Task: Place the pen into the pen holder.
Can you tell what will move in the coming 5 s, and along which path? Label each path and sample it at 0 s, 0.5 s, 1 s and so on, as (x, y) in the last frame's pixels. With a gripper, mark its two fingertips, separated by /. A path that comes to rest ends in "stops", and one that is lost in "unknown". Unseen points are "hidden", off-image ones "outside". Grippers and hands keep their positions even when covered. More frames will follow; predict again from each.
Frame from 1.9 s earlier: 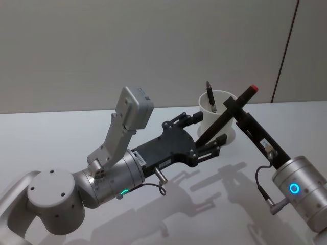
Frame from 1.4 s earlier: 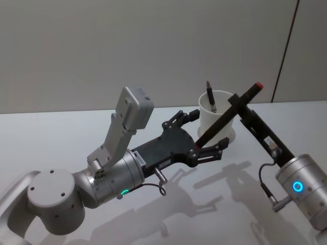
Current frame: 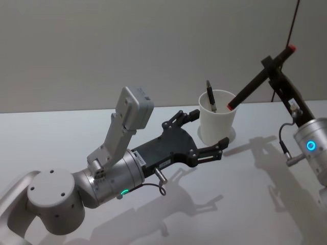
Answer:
black marker pen with red ends: (261, 78) (256, 71) (249, 69) (240, 70) (232, 74) (226, 81) (217, 94) (208, 108) stops
robot's left gripper: (199, 115)/(226, 142) (199, 115)/(226, 142) (199, 115)/(226, 142) (199, 115)/(226, 142) (199, 115)/(226, 142) (199, 115)/(226, 142) (199, 115)/(226, 142) (199, 115)/(226, 142) (199, 115)/(226, 142) (199, 115)/(226, 142) (183, 106)/(212, 130)
robot's right gripper: (268, 59)/(271, 62) (262, 51)/(267, 54) (252, 51)/(257, 53) (241, 53)/(246, 54) (229, 58)/(235, 57) (223, 65)/(230, 63) (217, 68)/(230, 65) (209, 70)/(236, 64) (211, 70)/(242, 63) (218, 72)/(249, 65) (229, 84)/(261, 77)

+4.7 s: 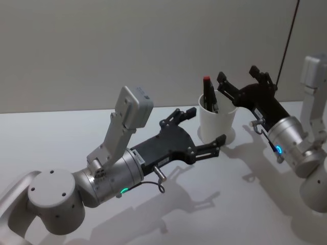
robot's left gripper: (195, 112)/(223, 139) (172, 101)/(201, 123) (147, 90)/(179, 108) (136, 86)/(168, 102) stops
robot's right gripper: (220, 74)/(252, 68) (236, 93)/(269, 84) (249, 110)/(283, 99) (251, 113)/(286, 102) stops

